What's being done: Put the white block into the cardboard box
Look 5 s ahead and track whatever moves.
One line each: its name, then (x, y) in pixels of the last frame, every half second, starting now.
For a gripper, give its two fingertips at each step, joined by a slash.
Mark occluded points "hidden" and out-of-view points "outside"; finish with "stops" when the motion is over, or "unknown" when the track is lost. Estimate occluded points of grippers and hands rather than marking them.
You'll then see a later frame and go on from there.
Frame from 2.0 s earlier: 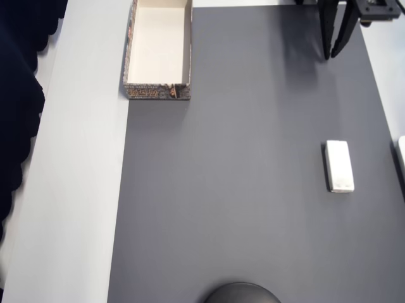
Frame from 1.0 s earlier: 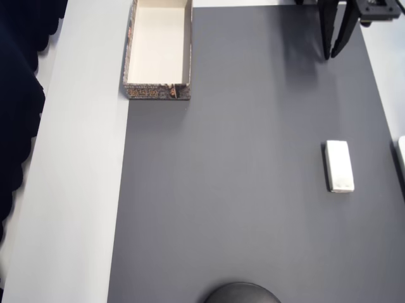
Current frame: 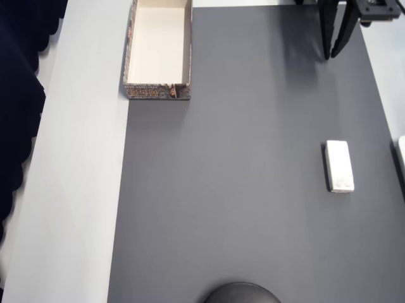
black robot gripper: (327, 59)/(333, 57) (328, 59)/(333, 57) (328, 59)/(333, 57) (326, 58)/(332, 57) (324, 58)/(330, 56) (328, 52)/(333, 51) (332, 52)/(339, 50) (333, 52)/(340, 51) (332, 57)/(337, 55) (334, 73)/(340, 72) (336, 93)/(343, 91)

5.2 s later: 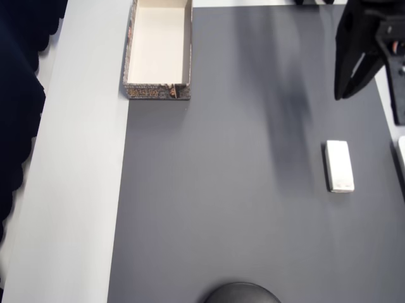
black robot gripper: (337, 99)/(344, 98) (337, 126)/(344, 124) (337, 143)/(344, 142) (339, 149)/(347, 147) (338, 150)/(346, 149) (340, 154)/(348, 152) (339, 153)/(365, 149) (334, 153)/(375, 147) (326, 153)/(369, 149) (325, 153)/(368, 149) (323, 156)/(366, 152)

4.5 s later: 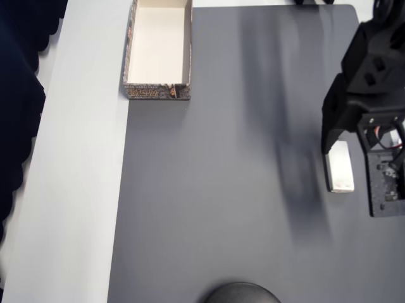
black robot gripper: (325, 153)/(368, 149) (323, 157)/(366, 152) (321, 160)/(364, 155) (321, 166)/(361, 162) (320, 172)/(357, 169) (320, 176)/(356, 173) (322, 178)/(354, 175) (323, 178)/(354, 175) (326, 177)/(354, 174) (330, 174)/(354, 170) (331, 174)/(354, 170)

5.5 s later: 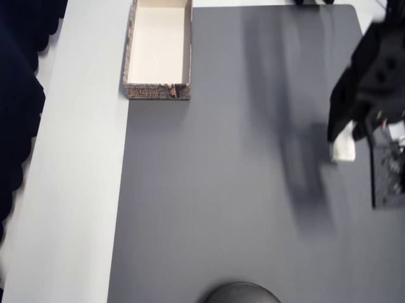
white block: (341, 136) (306, 97) (271, 58) (236, 19) (189, 2) (167, 2) (164, 15) (167, 31) (162, 34) (159, 38) (161, 48)
black robot gripper: (331, 142)/(356, 139) (296, 101)/(320, 100) (260, 61)/(284, 61) (225, 20)/(248, 23) outside (153, 0)/(173, 4) (155, 15)/(175, 18) (156, 34)/(177, 36) (152, 37)/(172, 39) (149, 40)/(169, 42) (151, 50)/(172, 52)

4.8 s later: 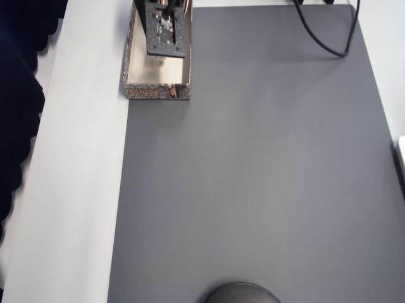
white block: (158, 41) (161, 50) (161, 52) stops
black robot gripper: (148, 44)/(168, 45) (150, 50)/(173, 52) (148, 50)/(174, 53) (144, 37)/(177, 40) (156, 38)/(181, 41) (191, 59)/(201, 60) (249, 91)/(257, 91) (301, 106)/(310, 105) (337, 109)/(345, 109) (346, 91)/(353, 91) (344, 83)/(351, 83)

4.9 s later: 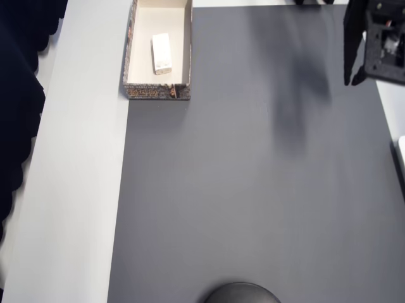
black robot gripper: (347, 85)/(354, 85) (335, 78)/(341, 77) (327, 74)/(333, 73) (328, 69)/(334, 68) (328, 67)/(335, 66) (326, 65)/(332, 63) (323, 62)/(329, 60) stops

